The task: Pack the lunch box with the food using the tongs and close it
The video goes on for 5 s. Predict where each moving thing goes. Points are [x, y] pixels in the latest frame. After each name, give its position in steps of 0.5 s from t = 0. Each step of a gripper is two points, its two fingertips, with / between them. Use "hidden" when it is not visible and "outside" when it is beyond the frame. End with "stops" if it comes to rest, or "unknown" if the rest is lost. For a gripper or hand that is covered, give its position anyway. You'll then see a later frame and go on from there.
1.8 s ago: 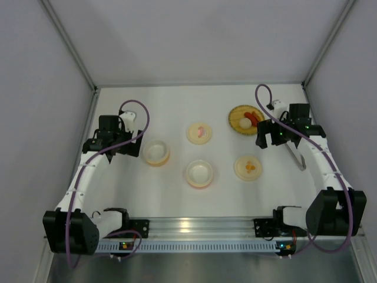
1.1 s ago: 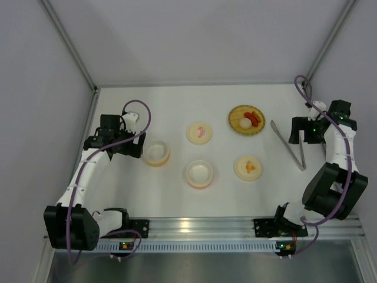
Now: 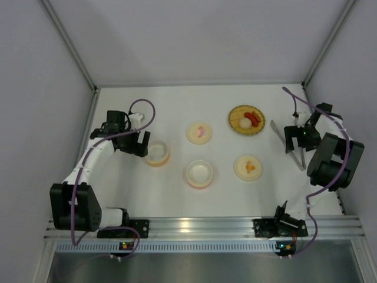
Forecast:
metal tongs: [293, 145] [293, 145] [293, 145] [293, 141] [293, 134] [286, 126] [274, 125] [263, 125] stops
robot's right gripper: [286, 152]/[305, 151] [283, 150]/[302, 149] [284, 147]/[299, 145] [286, 147]/[296, 145] [285, 141]/[295, 140] [284, 130]/[292, 128] [264, 131]/[272, 127] [258, 130]/[266, 127] [260, 125]/[267, 122] [257, 127]/[265, 124] [260, 127]/[264, 125]

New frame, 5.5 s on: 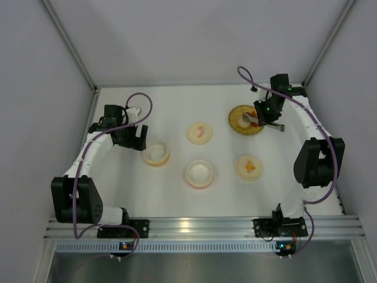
metal tongs: [263, 122] [237, 118] [202, 126] [180, 140] [175, 144] [174, 145] [181, 134] [218, 122] [256, 119] [262, 121] [264, 124]
round cream bun: [244, 122] [214, 118] [177, 128] [157, 146] [155, 151] stops
robot's left gripper: [128, 143]/[145, 147] [118, 139]/[135, 140] [111, 143]/[127, 140] [109, 145]/[124, 141] [108, 149]/[124, 144] [106, 150]/[122, 146] [107, 150]/[122, 146] [105, 145]/[120, 142] [108, 142]/[124, 141] [105, 140]/[123, 139] [105, 140]/[123, 139]
robot's right gripper: [259, 125]/[262, 124] [246, 117]/[248, 115] [195, 129]/[196, 126] [178, 146]/[179, 144] [174, 149]/[175, 146] [173, 152]/[176, 143] [173, 148]/[175, 142] [218, 119]/[223, 115] [254, 121]/[260, 118] [259, 124]/[265, 120] [261, 127]/[267, 123]

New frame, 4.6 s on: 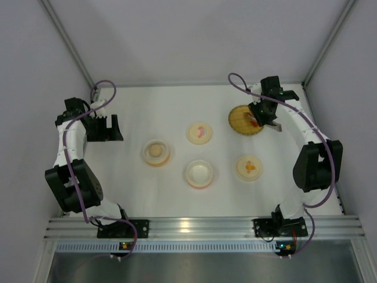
metal tongs: [263, 122] [264, 124] [266, 128] [267, 129] [263, 124] [257, 123] [254, 124] [250, 123] [229, 150] [221, 154] [225, 160]
red sausage: [252, 119] [252, 119] [252, 119] [251, 119] [249, 121] [243, 123] [239, 125] [232, 122] [208, 154] [199, 158] [204, 167]
robot's right gripper: [260, 124]/[266, 121] [262, 128]/[268, 124] [262, 130]/[269, 126] [262, 130]/[269, 125] [261, 125]/[266, 122] [255, 125]/[257, 124] [252, 127]/[254, 126] [250, 121]/[252, 119] [225, 155]/[226, 153] [218, 157]/[220, 155] [224, 163]/[225, 161]

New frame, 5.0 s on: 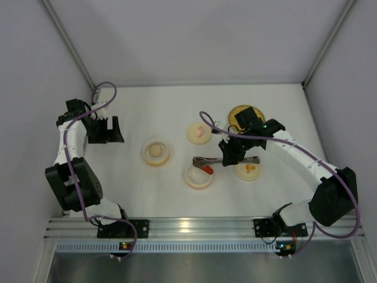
metal tongs: [226, 161] [222, 162] [220, 161] [221, 156] [245, 135] [268, 120] [273, 118] [273, 118] [271, 119] [267, 120] [267, 122]
robot's right gripper: [223, 164]/[224, 162] [220, 166]/[221, 164] [218, 167]/[221, 161] [218, 164]/[221, 158] [243, 134]/[249, 129] [265, 123]/[273, 120] [271, 122]/[279, 118] [268, 121]/[276, 118] [267, 124]/[274, 120] [262, 124]/[268, 121] [263, 126]/[269, 123]

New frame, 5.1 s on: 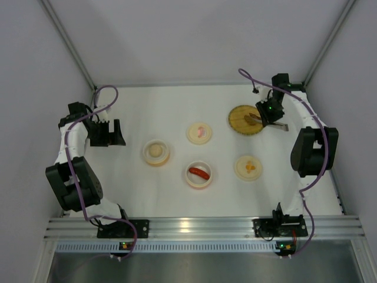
metal tongs: [267, 123] [258, 126] [243, 140] [226, 162] [225, 167] [224, 168] [229, 161] [246, 141] [293, 130] [298, 138] [295, 147]
orange-brown chicken wing: [250, 120] [237, 122] [218, 138] [200, 167] [197, 175] [197, 179] stops
robot's right gripper: [264, 126]/[268, 124] [262, 125]/[266, 123] [234, 148]/[237, 145] [225, 167]/[227, 163] [224, 172]/[226, 168] [223, 173]/[226, 168] [221, 174]/[226, 166] [231, 152]/[237, 146] [286, 132]/[295, 131] [295, 139]/[304, 139] [291, 152]/[301, 151]

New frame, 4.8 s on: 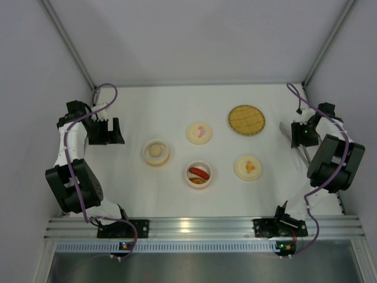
robot's right gripper: [292, 147]/[302, 146] [287, 154]/[302, 153] [285, 150]/[303, 148] [281, 123]/[302, 117] [246, 158]/[263, 151] [245, 167]/[258, 161] [245, 173]/[254, 169] [248, 175]/[254, 172] [248, 172]/[252, 170] [250, 169]/[251, 169] [247, 164]/[249, 163]

